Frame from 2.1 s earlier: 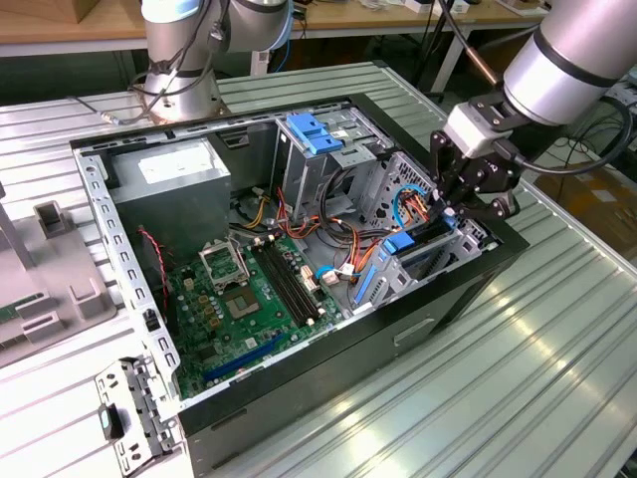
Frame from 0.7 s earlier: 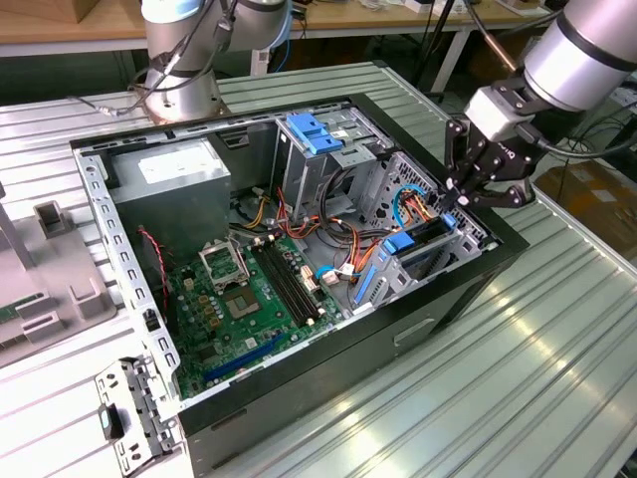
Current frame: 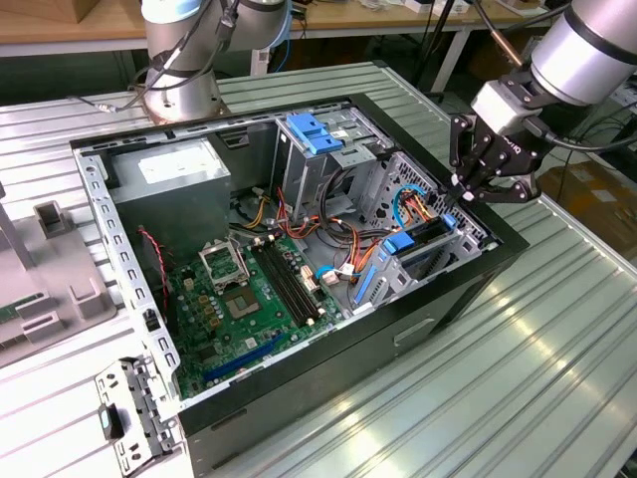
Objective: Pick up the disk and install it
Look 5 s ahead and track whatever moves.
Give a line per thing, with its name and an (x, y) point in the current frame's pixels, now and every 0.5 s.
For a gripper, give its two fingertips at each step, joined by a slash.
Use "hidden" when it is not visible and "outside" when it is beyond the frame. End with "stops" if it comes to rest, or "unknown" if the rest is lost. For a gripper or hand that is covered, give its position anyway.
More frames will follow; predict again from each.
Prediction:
gripper: (455, 199)/(455, 199) (455, 199)/(455, 199) (455, 199)/(455, 199) (450, 193)/(460, 205) (432, 185)/(447, 206) (431, 187)/(447, 207) (435, 193)/(442, 202) (439, 197)/(439, 198) (436, 194)/(441, 201) (433, 189)/(445, 206) (428, 194)/(440, 211)

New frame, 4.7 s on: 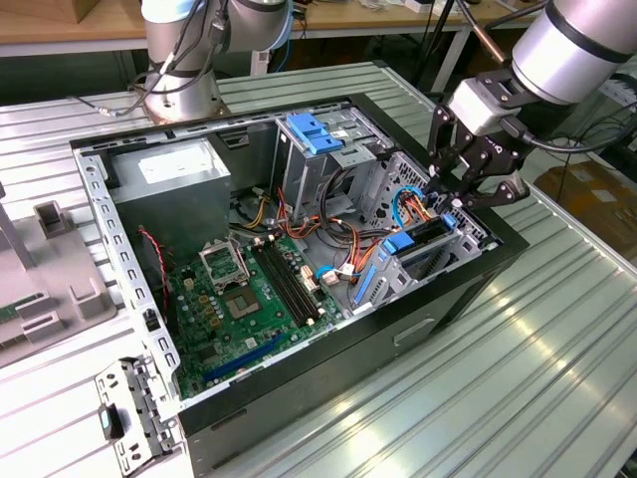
gripper: (431, 191)/(443, 208) (427, 195)/(440, 212) (427, 195)/(440, 212) (428, 196)/(440, 212) (432, 202)/(435, 207) (432, 202)/(435, 206) (431, 204)/(434, 207) (431, 208)/(434, 212) stops

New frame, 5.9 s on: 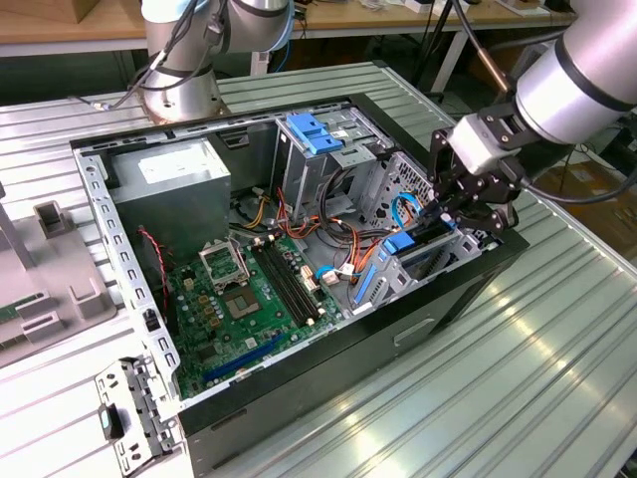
gripper: (429, 213)/(431, 217) (429, 215)/(432, 220) (428, 217)/(431, 221) (428, 219)/(430, 223) (428, 221)/(431, 225) (429, 221)/(432, 225) (429, 221)/(432, 225) (427, 215)/(436, 229) (428, 209)/(437, 223) (430, 213)/(431, 214) (429, 216)/(429, 217)

